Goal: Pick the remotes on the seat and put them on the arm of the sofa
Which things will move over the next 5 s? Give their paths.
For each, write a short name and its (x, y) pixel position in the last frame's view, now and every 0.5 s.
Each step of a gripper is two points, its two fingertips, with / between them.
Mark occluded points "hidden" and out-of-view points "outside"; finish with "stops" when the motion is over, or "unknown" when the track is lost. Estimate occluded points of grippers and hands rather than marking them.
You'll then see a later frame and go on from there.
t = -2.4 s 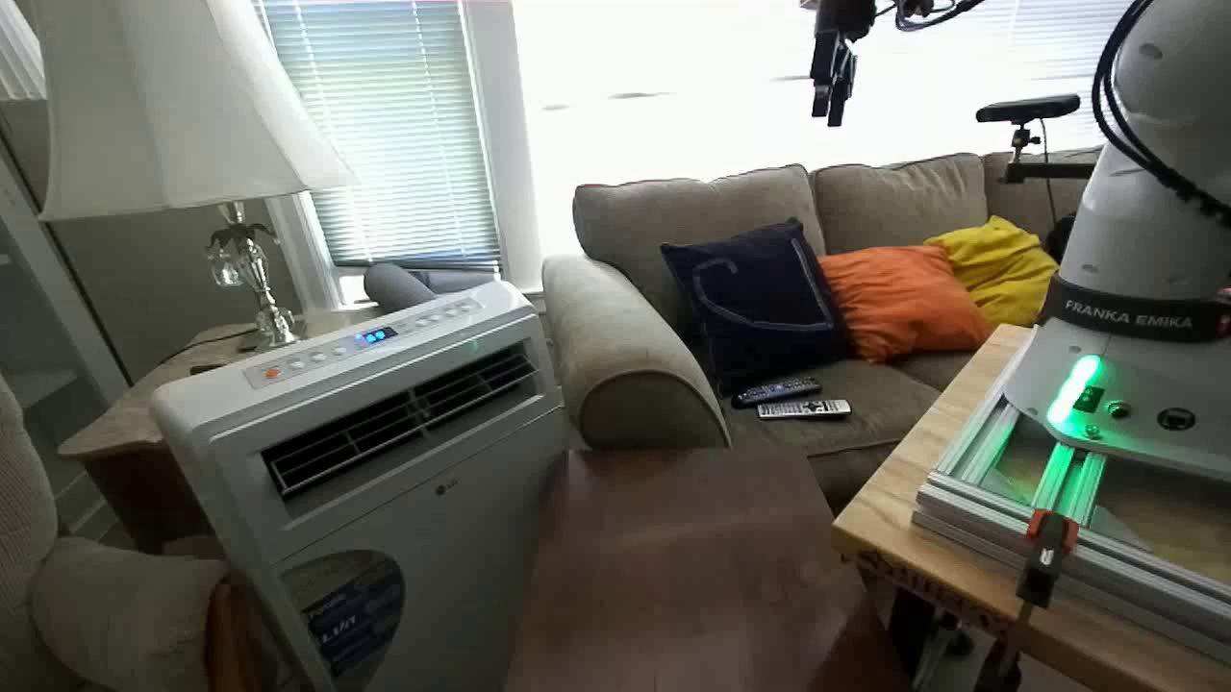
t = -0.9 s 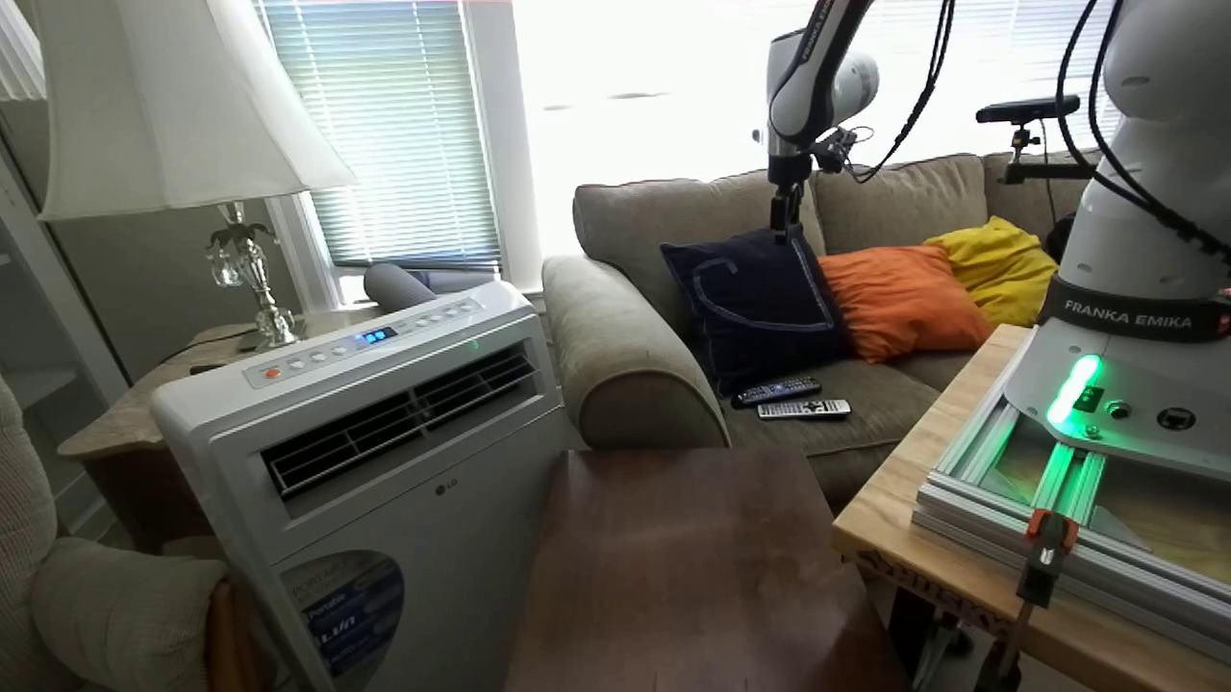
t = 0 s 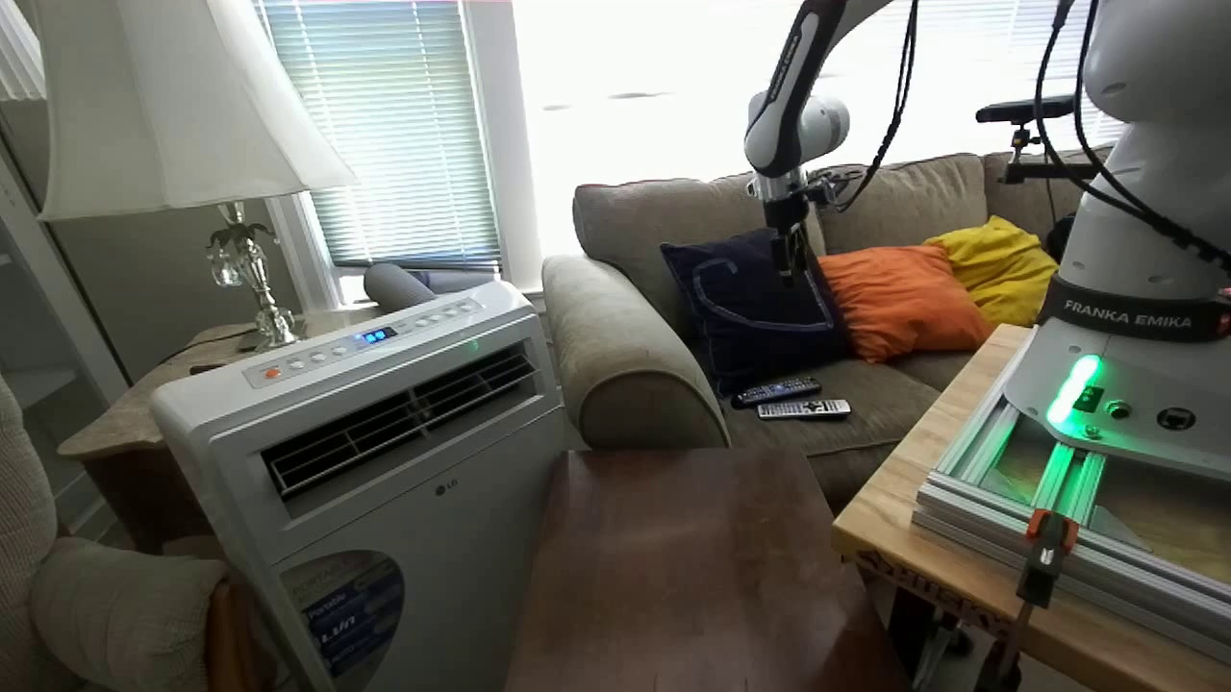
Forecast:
black remote control: (775, 392) (775, 392) (775, 392) (775, 392) (775, 392) (775, 392) (775, 392) (775, 392) (775, 391) (782, 373) (783, 333)
gripper: (803, 269)/(791, 284) (788, 304)/(783, 323) (784, 308)/(779, 327) (791, 321)/(788, 337) (796, 337)/(793, 354) (785, 352)/(790, 373) (774, 368)/(781, 390) (771, 375)/(779, 397) (771, 384)/(777, 399) (776, 373)/(781, 385) (775, 333)/(781, 345)

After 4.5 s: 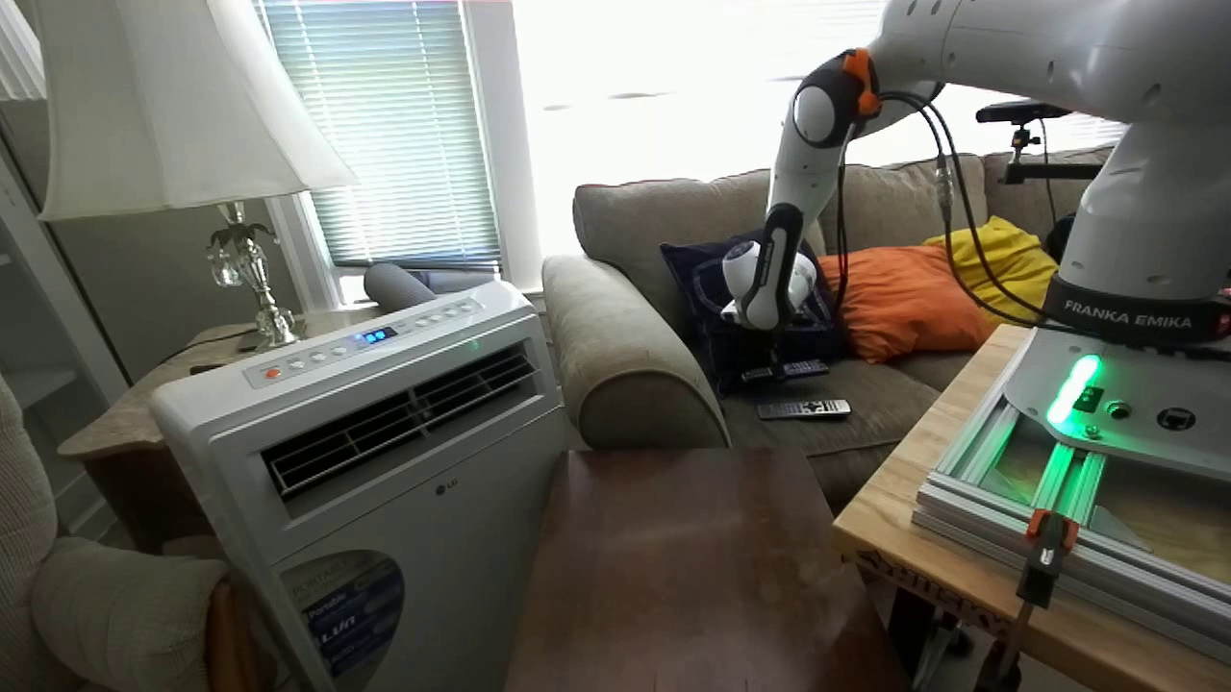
black remote control: (783, 371) (781, 332) (756, 315) (726, 295) (716, 287) (698, 289) (664, 285) (646, 297) (636, 309) (628, 318) (621, 321)
gripper: (777, 370)/(782, 383) (774, 331)/(779, 344) (749, 315)/(756, 327) (715, 291)/(723, 303) (710, 285)/(717, 297) (699, 288)/(705, 300) (660, 283)/(664, 296) (643, 293)/(647, 306) (630, 304)/(633, 318) (623, 314)/(625, 328) (618, 318)/(619, 332)

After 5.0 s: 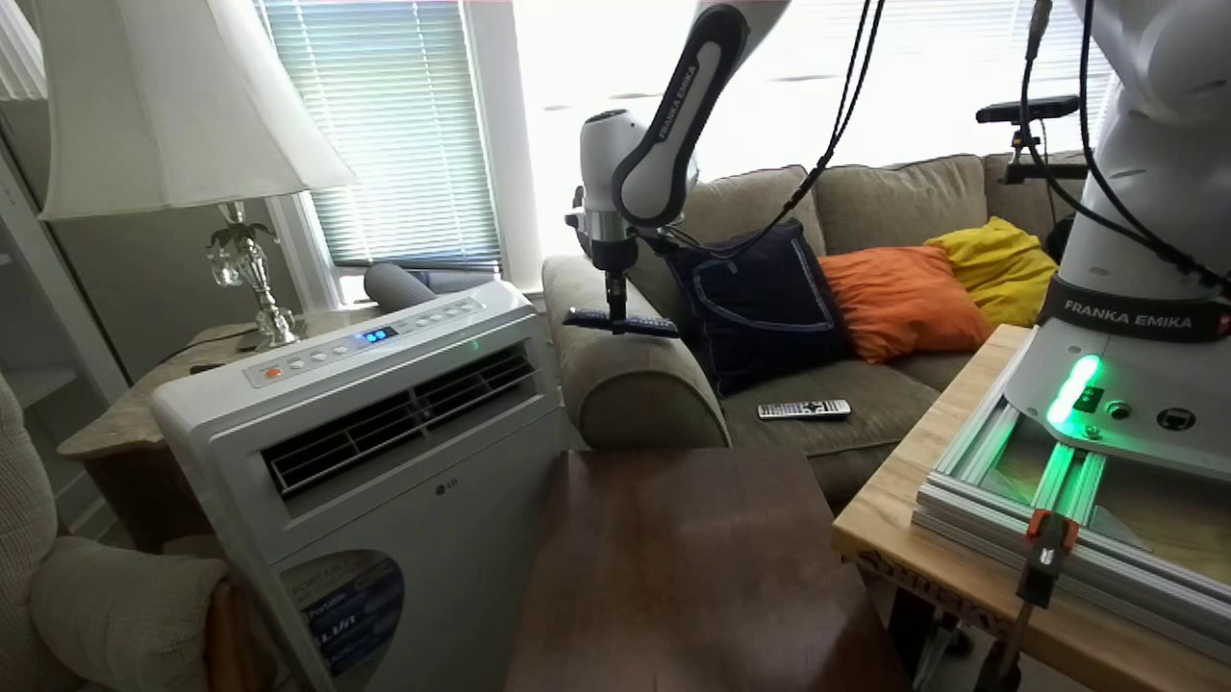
gripper: (618, 318)/(619, 332) (613, 319)/(614, 333) (617, 322)/(618, 337) (615, 311)/(617, 335) (641, 300)/(639, 324) (718, 281)/(717, 300) (747, 292)/(737, 316) (765, 318)/(763, 344) (763, 322)/(762, 349) (797, 329)/(798, 356) (804, 369)/(809, 393)

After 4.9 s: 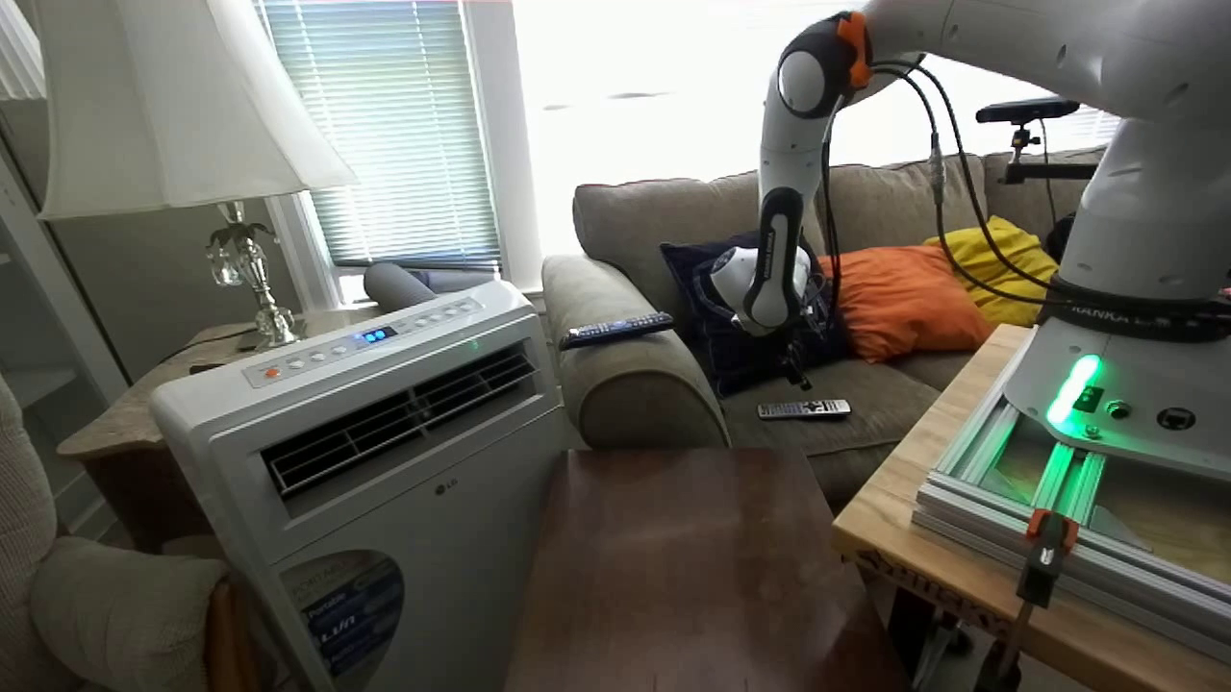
silver remote control: (804, 409) (804, 409) (804, 409) (804, 409) (804, 409) (804, 409) (804, 409) (804, 409) (804, 409) (795, 399) (779, 361)
gripper: (805, 361)/(808, 386) (802, 379)/(811, 398) (800, 386)/(808, 404) (799, 388)/(804, 407) (797, 391)/(802, 410) (788, 397)/(794, 416) (786, 399)/(791, 419) (791, 397)/(795, 418) (794, 404)/(796, 418) (786, 393)/(787, 407) (770, 356)/(771, 368)

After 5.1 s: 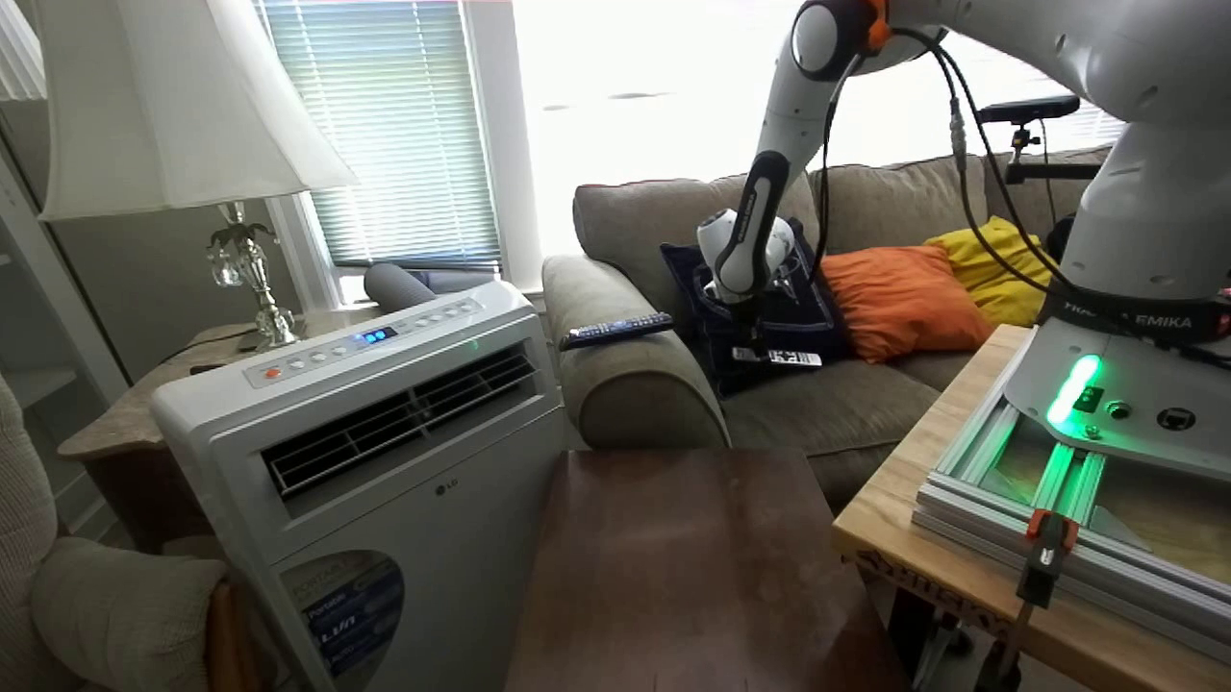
silver remote control: (777, 356) (772, 353) (761, 345) (746, 328) (736, 314) (711, 304) (681, 288) (664, 278) (640, 275) (627, 289) (616, 300)
gripper: (768, 352)/(769, 364) (768, 350)/(770, 362) (749, 340)/(751, 353) (737, 320)/(739, 333) (727, 310)/(728, 323) (701, 298)/(704, 312) (672, 282)/(676, 296) (653, 273)/(659, 287) (629, 269)/(636, 283) (616, 281)/(623, 295) (603, 294)/(609, 308)

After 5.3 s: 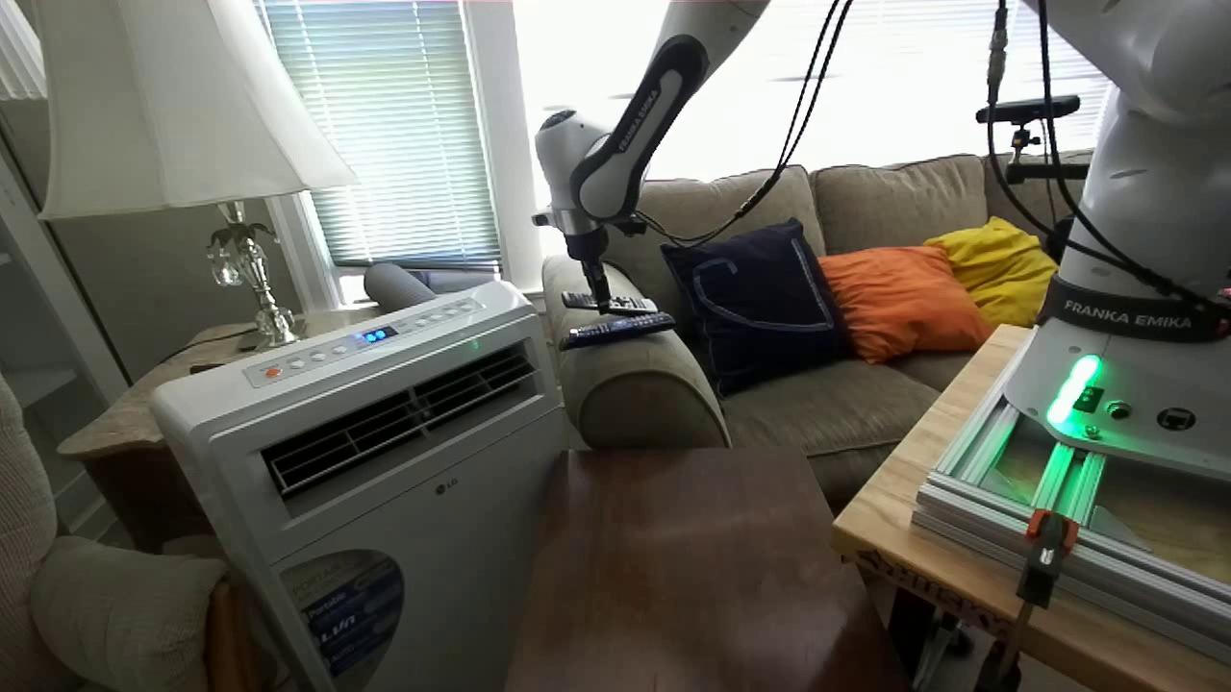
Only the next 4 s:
gripper: (599, 297)/(605, 311) (599, 297)/(604, 311) (601, 298)/(606, 312) (602, 298)/(609, 314) (601, 291)/(610, 314) (625, 279)/(631, 302) (682, 265)/(684, 283) (711, 276)/(719, 287) (728, 283)/(732, 288)

